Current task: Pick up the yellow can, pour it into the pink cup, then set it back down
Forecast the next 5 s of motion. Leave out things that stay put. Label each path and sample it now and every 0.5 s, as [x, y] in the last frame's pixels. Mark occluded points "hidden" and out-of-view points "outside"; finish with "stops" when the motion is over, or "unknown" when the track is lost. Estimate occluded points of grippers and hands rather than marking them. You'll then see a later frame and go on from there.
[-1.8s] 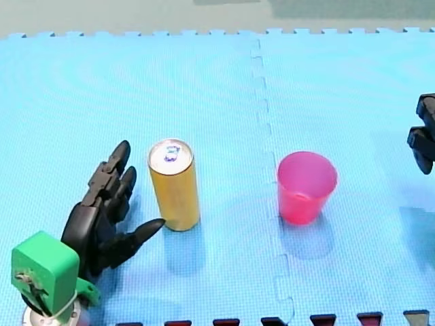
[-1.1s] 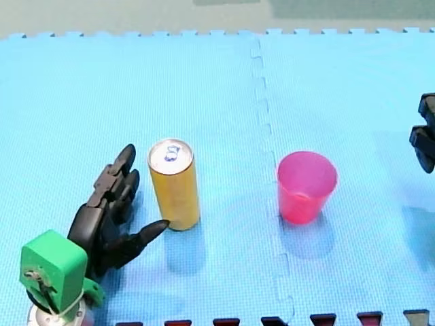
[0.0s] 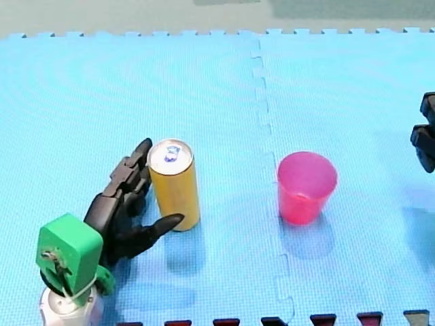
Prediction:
yellow can: [175, 185] [175, 185] [175, 185] [177, 186] [181, 187] [186, 184] [189, 171] [191, 147] [204, 123] [222, 82] [228, 63]
robot's left hand: [165, 186] [168, 181] [175, 177] [185, 176] [195, 178] [206, 181] [203, 182] [204, 152] [224, 124] [238, 85] [243, 65]
robot's right hand: [421, 143] [422, 143] [422, 143] [421, 143] [421, 142] [421, 144] [421, 144] [419, 145] [413, 147] [412, 148] [408, 148]

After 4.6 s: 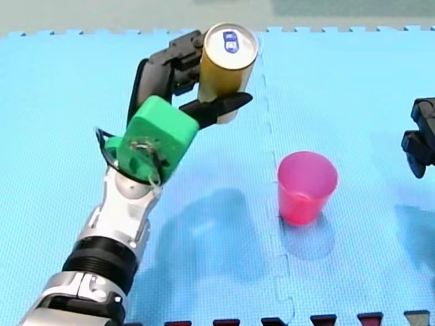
yellow can: [226, 73] [229, 61] [234, 60] [266, 89] [266, 98] [261, 104] [256, 106] [253, 105] [252, 105] [250, 105] [244, 104]
robot's left hand: [241, 75] [242, 66] [242, 67] [270, 94] [274, 108] [261, 111] [254, 108] [251, 104] [251, 106] [250, 107] [244, 108]
robot's right hand: [411, 148] [408, 148] [404, 149] stops

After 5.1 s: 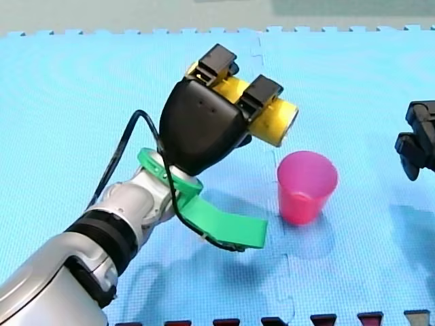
yellow can: [243, 104] [225, 104] [203, 105] [185, 118] [181, 126] [178, 141] [186, 156] [198, 173] [202, 182] [201, 183] [192, 177]
robot's left hand: [243, 108] [229, 107] [204, 101] [193, 120] [193, 125] [193, 138] [200, 151] [212, 168] [217, 179] [216, 181] [198, 177]
robot's right hand: [406, 151] [409, 151] [411, 151] [411, 150] [411, 149] [412, 149] [413, 149] [413, 150] [416, 150] [419, 150] [419, 149]

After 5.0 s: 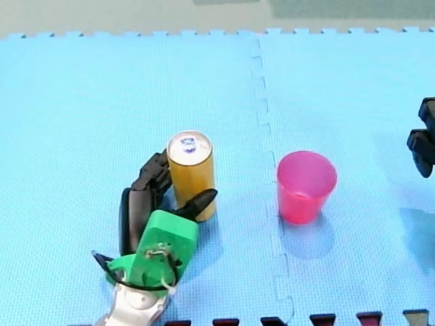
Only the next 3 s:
robot's left hand: [200, 177] [187, 178] [186, 175] [168, 162] [165, 162] [170, 168] [171, 174]

